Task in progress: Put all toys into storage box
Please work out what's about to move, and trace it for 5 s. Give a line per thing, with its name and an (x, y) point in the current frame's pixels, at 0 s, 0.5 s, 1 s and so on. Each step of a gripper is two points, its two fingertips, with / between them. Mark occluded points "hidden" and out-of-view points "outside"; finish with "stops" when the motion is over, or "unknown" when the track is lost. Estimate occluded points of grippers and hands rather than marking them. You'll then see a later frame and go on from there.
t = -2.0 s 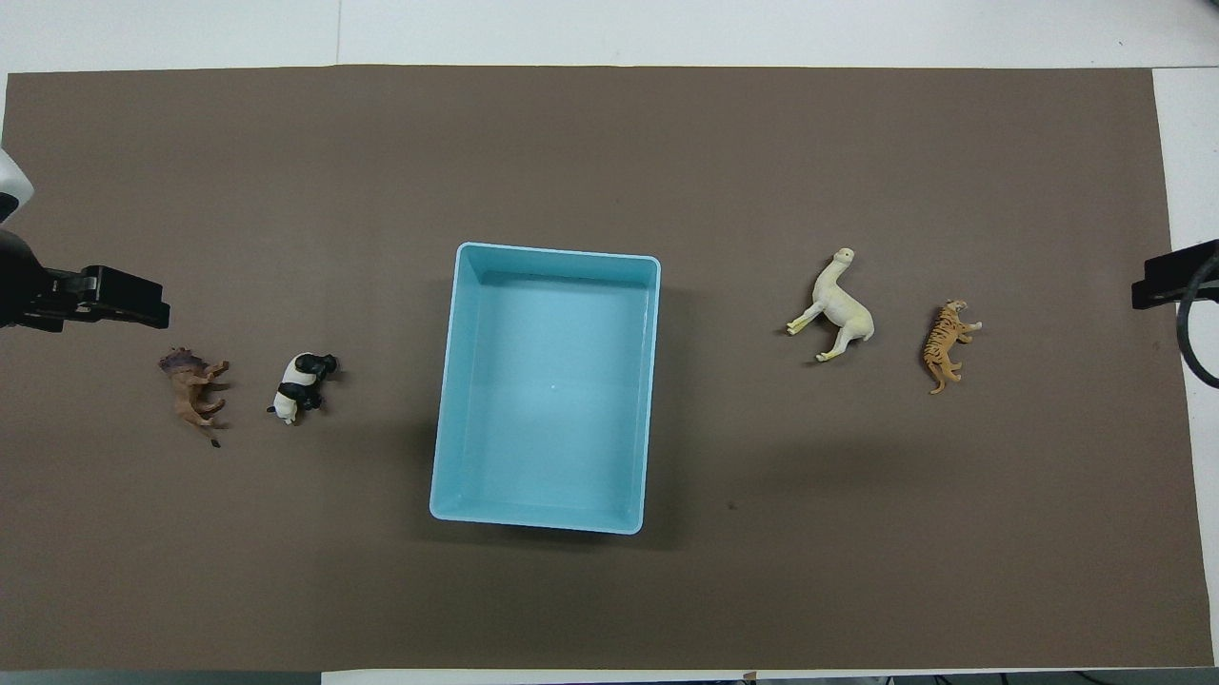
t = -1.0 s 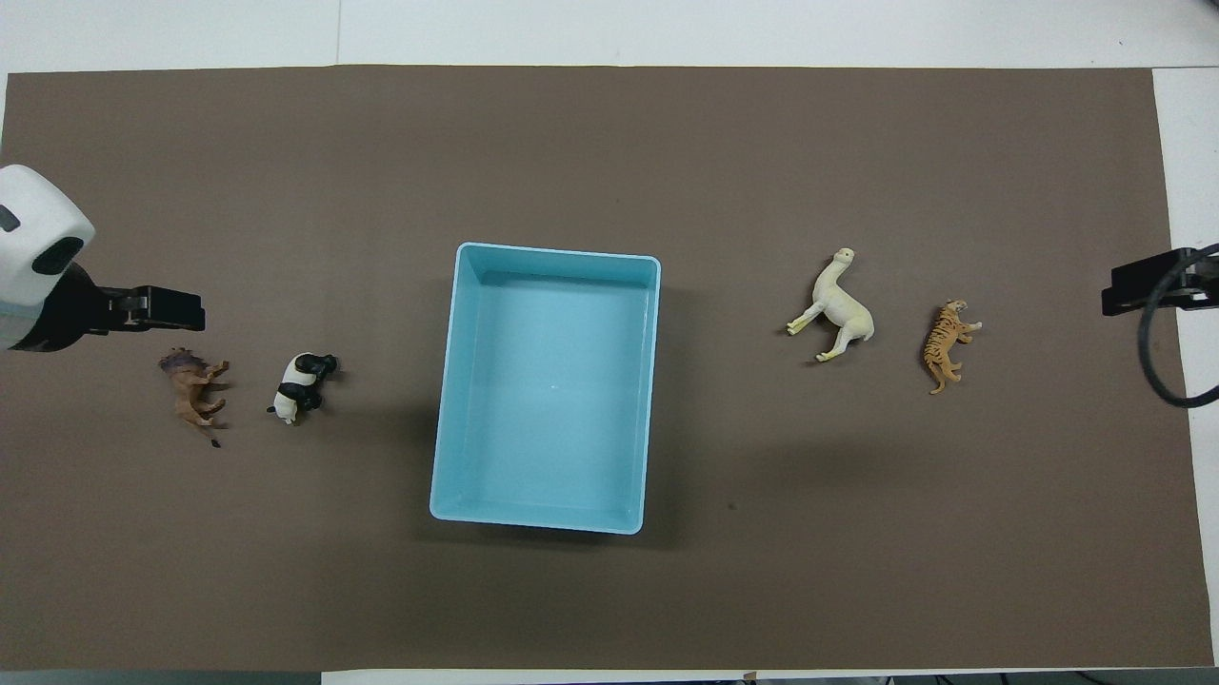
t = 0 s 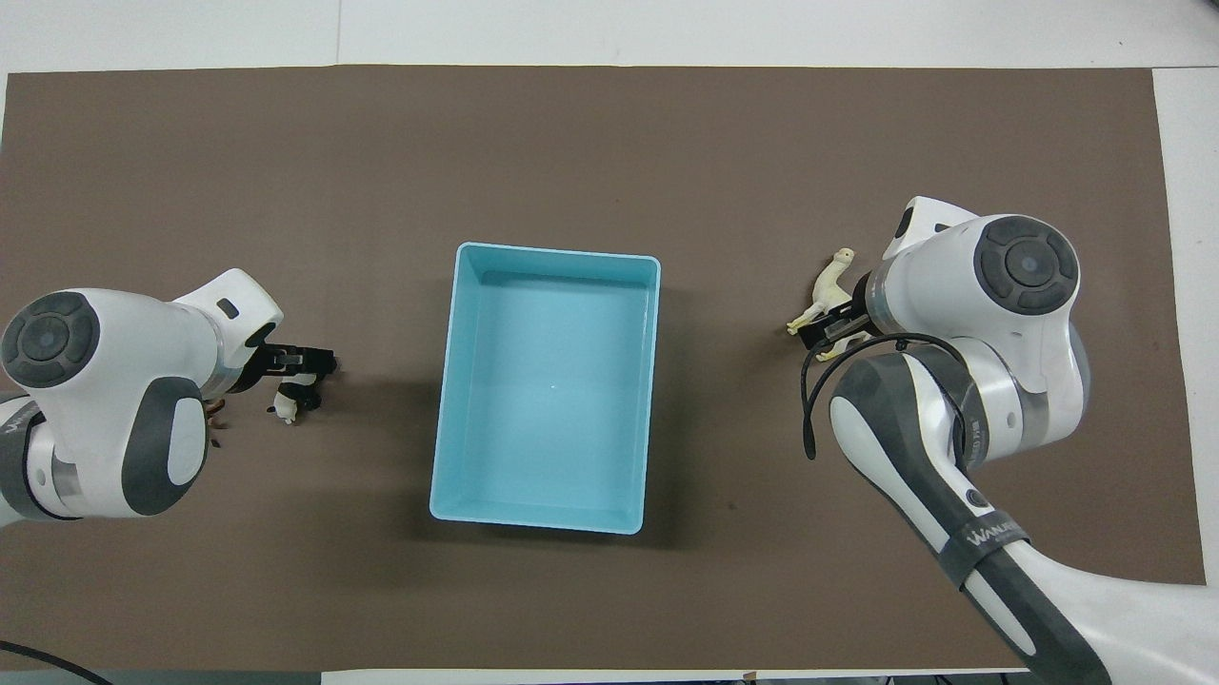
black and white toy panda: (301, 386) (301, 386) (301, 386) (301, 387) (311, 370) (371, 332) (453, 377) (524, 417) (524, 417) hidden (526, 417)
cream toy llama: (836, 306) (836, 306) (836, 306) (837, 306) (847, 299) (887, 278) (899, 280) (873, 289) (627, 339) hidden (554, 373)
robot's left gripper: (320, 361)/(250, 360) (330, 368)/(263, 368) (333, 374)/(267, 373) (338, 376)/(294, 376) (318, 355)/(302, 356) (411, 320)/(395, 324) (563, 374)/(524, 390) (487, 330)/(415, 367) (237, 275)/(160, 310) (142, 295)/(79, 340) (169, 313)/(125, 369)
robot's right gripper: (878, 297)/(814, 328) (877, 286)/(820, 325) (882, 282)/(827, 320) (865, 291)/(816, 325) (851, 300)/(827, 317) (912, 279)/(884, 296) (999, 268)/(962, 286) (896, 288)/(855, 299) (644, 333)/(609, 338) (584, 366)/(543, 368) (672, 314)/(590, 304)

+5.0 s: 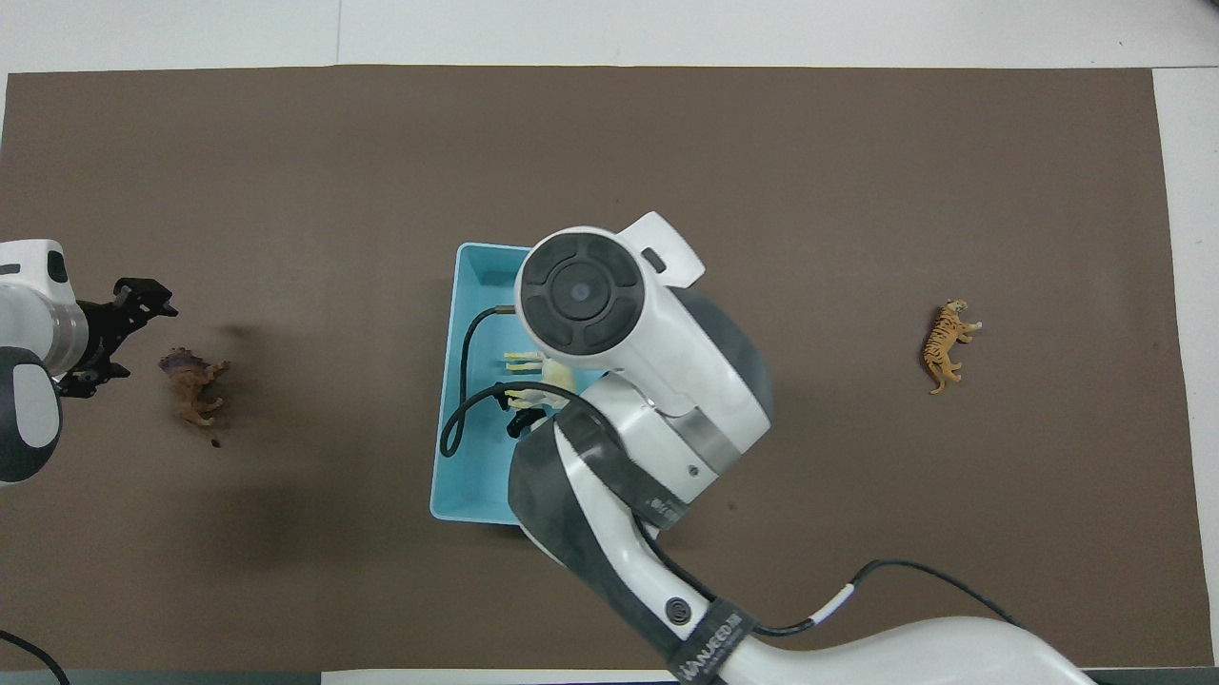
brown toy lion: (194, 388) (194, 388) (194, 388) (191, 386) (274, 332) (423, 355) (508, 380) (502, 359) stops
orange striped toy tiger: (947, 344) (947, 344) (947, 344) (947, 344) (947, 346) (943, 345) (927, 336) (882, 310) (669, 342) (548, 407) (528, 442)
robot's left gripper: (166, 310)/(121, 366) (186, 332)/(144, 386) (191, 338)/(153, 390) (188, 353)/(169, 377) (217, 274)/(190, 300) (451, 304)/(425, 330) (512, 328)/(469, 370) (454, 312)/(386, 362) (292, 336)/(196, 366) (216, 360)/(110, 366) (188, 338)/(85, 342)
robot's right gripper: (652, 321)/(571, 314) (952, 274)/(862, 250) (1009, 323)/(938, 290) (985, 341)/(923, 309) (971, 341)/(912, 309) (967, 336)/(931, 314) (963, 335)/(928, 313) (928, 301)/(882, 278) (701, 317)/(652, 299) (570, 386)/(526, 374) (603, 356)/(531, 325)

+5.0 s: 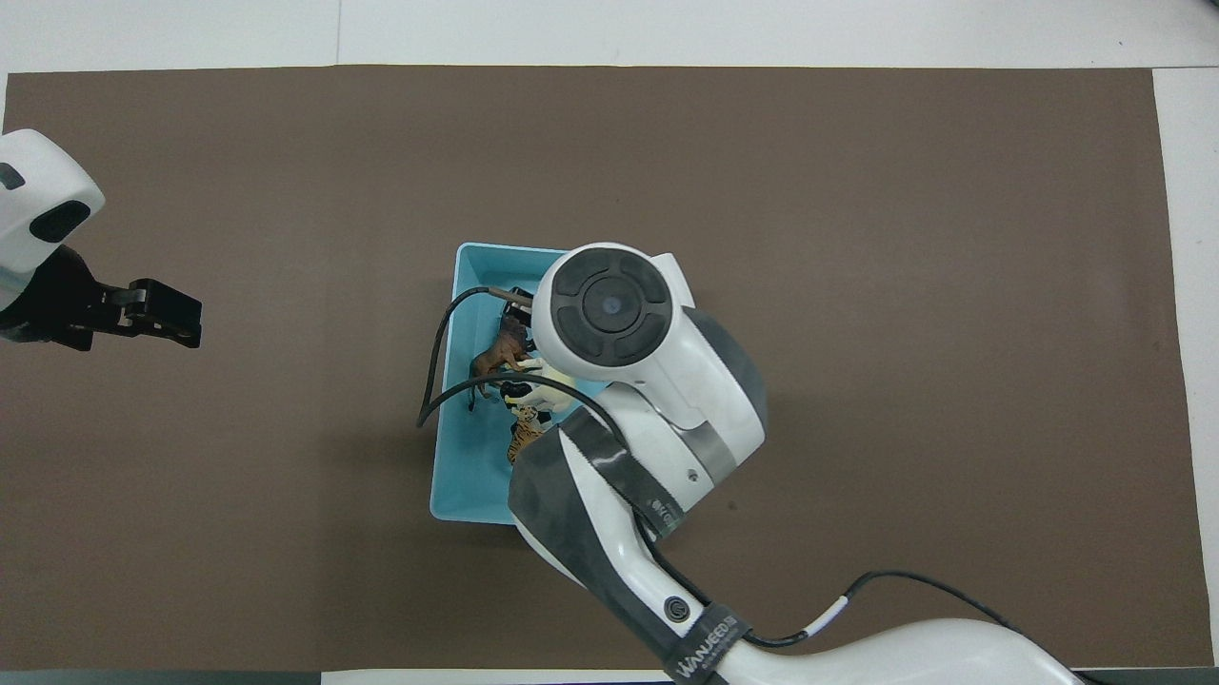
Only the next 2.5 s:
robot's left gripper: (189, 336)/(86, 340) (204, 330)/(104, 332) (208, 321)/(108, 323) (211, 326)/(112, 327) (213, 318)/(113, 319) (222, 306)/(124, 308)
robot's right gripper: (606, 353)/(534, 321) (843, 252)/(755, 224) (1126, 224)/(1024, 213) outside/(1152, 302) outside/(1171, 281) outside/(1160, 272)

